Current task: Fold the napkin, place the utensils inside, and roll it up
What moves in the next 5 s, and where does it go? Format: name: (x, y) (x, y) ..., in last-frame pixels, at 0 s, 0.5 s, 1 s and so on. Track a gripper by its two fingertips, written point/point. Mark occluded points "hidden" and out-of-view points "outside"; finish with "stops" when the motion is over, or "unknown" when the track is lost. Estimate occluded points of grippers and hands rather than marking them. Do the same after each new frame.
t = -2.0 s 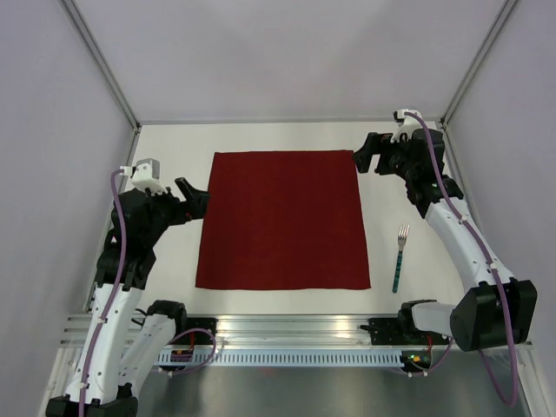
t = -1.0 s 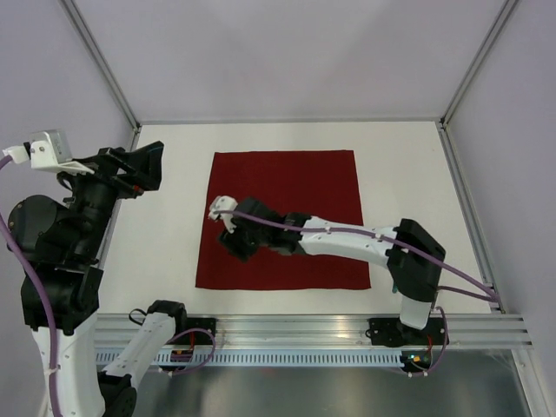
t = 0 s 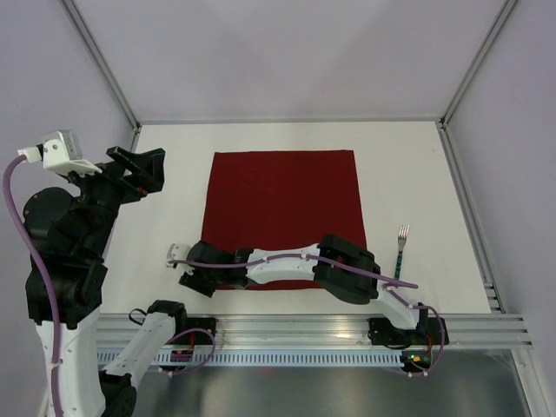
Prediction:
dark red napkin: (283, 221) (283, 221) (278, 225) (279, 224) (284, 220) (289, 216) (295, 212) (300, 208) stops
robot's left gripper: (128, 157)/(161, 148) (128, 162)/(160, 153) (127, 166)/(160, 157) (126, 168)/(159, 159) (130, 166)/(162, 156) (137, 161)/(169, 152) (144, 161)/(175, 153) (144, 160)/(176, 152) stops
robot's right gripper: (198, 286)/(204, 270) (198, 281)/(200, 274) (196, 279)/(196, 279) (191, 277)/(191, 277) (215, 226)/(215, 226) (266, 187)/(266, 187) (300, 168)/(300, 168) (318, 159)/(318, 159) (329, 149)/(329, 149) (334, 151)/(334, 151) (336, 149)/(336, 149)

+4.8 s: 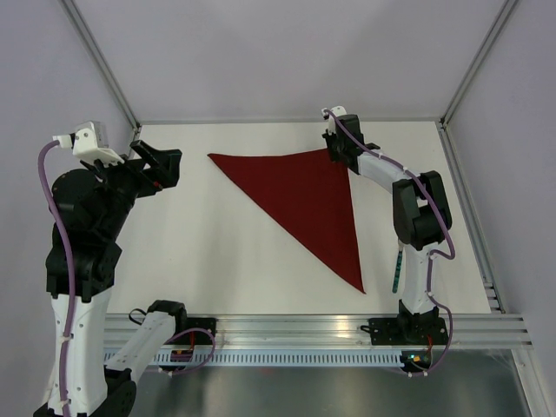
fork with teal handle: (400, 258) (400, 258) (400, 258) (400, 258) (400, 258) (400, 258) (400, 258) (400, 258) (400, 250) (394, 230) (378, 192)
robot's left gripper: (148, 158)/(179, 150) (149, 157)/(180, 150) (151, 158)/(182, 150) (160, 166)/(190, 159) (178, 187)/(205, 183) (191, 200)/(216, 200) (193, 203)/(217, 203) stops
robot's right gripper: (336, 149)/(336, 149) (337, 148)/(337, 148) (338, 150)/(338, 150) (337, 153)/(343, 151) (352, 160)/(369, 156) (401, 216)/(419, 212) (395, 248)/(410, 244) (395, 257)/(407, 252) (401, 254)/(405, 252) (391, 224)/(392, 223) (375, 184)/(376, 184)

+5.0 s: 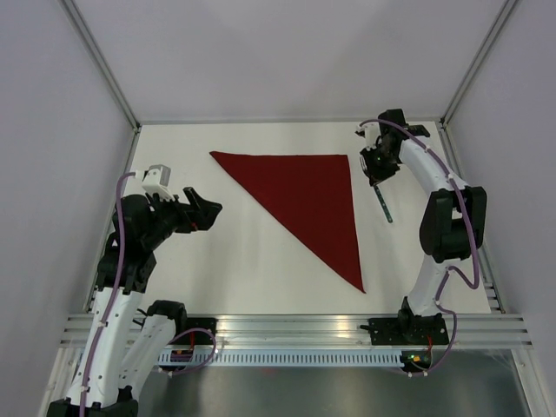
fork with teal handle: (376, 189) (314, 192) (290, 203) (282, 206) (278, 205) stops
robot's left gripper: (195, 206)/(220, 205) (186, 194)/(212, 193) (177, 192)/(205, 190) (178, 193)/(205, 191) (179, 194)/(206, 192) (178, 195)/(206, 192) (178, 195)/(206, 192) (203, 186)/(227, 189) (301, 222)/(322, 245) (346, 268)/(355, 292) (356, 277)/(362, 297)
robot's right gripper: (372, 183)/(374, 183) (299, 188)/(300, 187) (280, 205)/(281, 204) (277, 205)/(277, 204) (273, 201)/(274, 201) (272, 201)/(273, 200) (267, 203)/(275, 198) (288, 164)/(301, 157) (376, 155)/(391, 153) (389, 162)/(404, 162) (389, 164)/(404, 164)

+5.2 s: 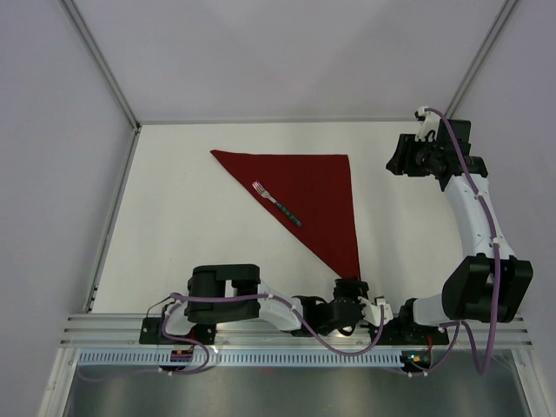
dark red napkin: (302, 205) (305, 206) (307, 207) (303, 200) (302, 196) stops
fork with teal handle: (277, 204) (279, 206) (283, 211) stops
robot's left gripper: (359, 278)/(363, 294) (366, 285)/(366, 285) (375, 283)/(375, 283) (324, 210)/(324, 210) (286, 198)/(286, 198) (272, 192)/(272, 192) (266, 190)/(266, 190) (255, 191)/(267, 188) (218, 166)/(228, 159) (215, 170)/(224, 164) (217, 169)/(224, 164)

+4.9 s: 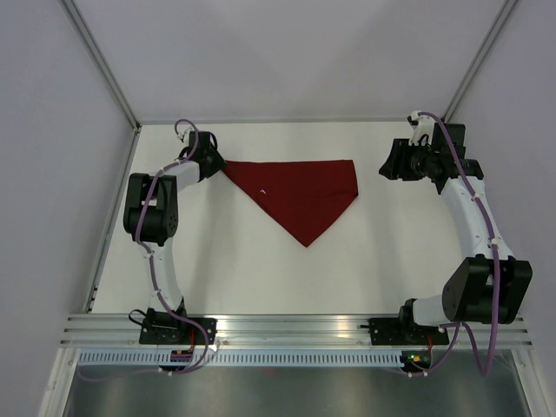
dark red napkin: (299, 194) (299, 194) (302, 195) (307, 196) (312, 199) (314, 202) stops
robot's left gripper: (217, 169)/(224, 164) (220, 168)/(220, 168) (219, 161)/(219, 161) (280, 168)/(280, 168) (310, 215)/(310, 215) (312, 233)/(313, 233) (315, 240)/(320, 244) (312, 195)/(319, 200) (264, 182)/(264, 182) (266, 196)/(266, 196) (273, 205)/(273, 205)
robot's right gripper: (381, 170)/(394, 169) (379, 171)/(391, 170) (374, 173)/(386, 172) (370, 173)/(383, 172) (365, 176)/(377, 175) (362, 178)/(374, 176) (361, 180)/(372, 178) (358, 189)/(369, 188) (357, 202)/(362, 201) (352, 212)/(354, 212) (350, 206)/(351, 206)

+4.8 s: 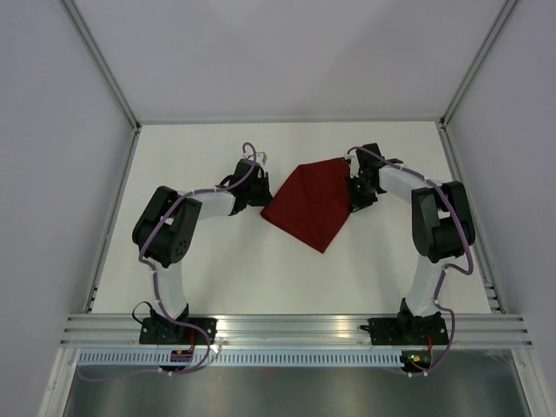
robot's left gripper: (273, 199)/(273, 199) (274, 215)/(274, 215) (267, 225)/(267, 225) (253, 203)/(263, 202) (240, 178)/(255, 177) (228, 173)/(245, 172) (225, 176)/(242, 176) (228, 179)/(245, 179) (232, 185)/(248, 186) (235, 186)/(251, 187) (240, 191)/(255, 193)
robot's right gripper: (352, 210)/(353, 210) (346, 200)/(347, 199) (341, 198)/(343, 197) (357, 178)/(362, 176) (330, 196)/(337, 188) (307, 240)/(311, 226) (305, 249)/(307, 234) (305, 246)/(307, 231) (307, 246)/(309, 230) (306, 245)/(307, 228) (306, 243)/(306, 234)

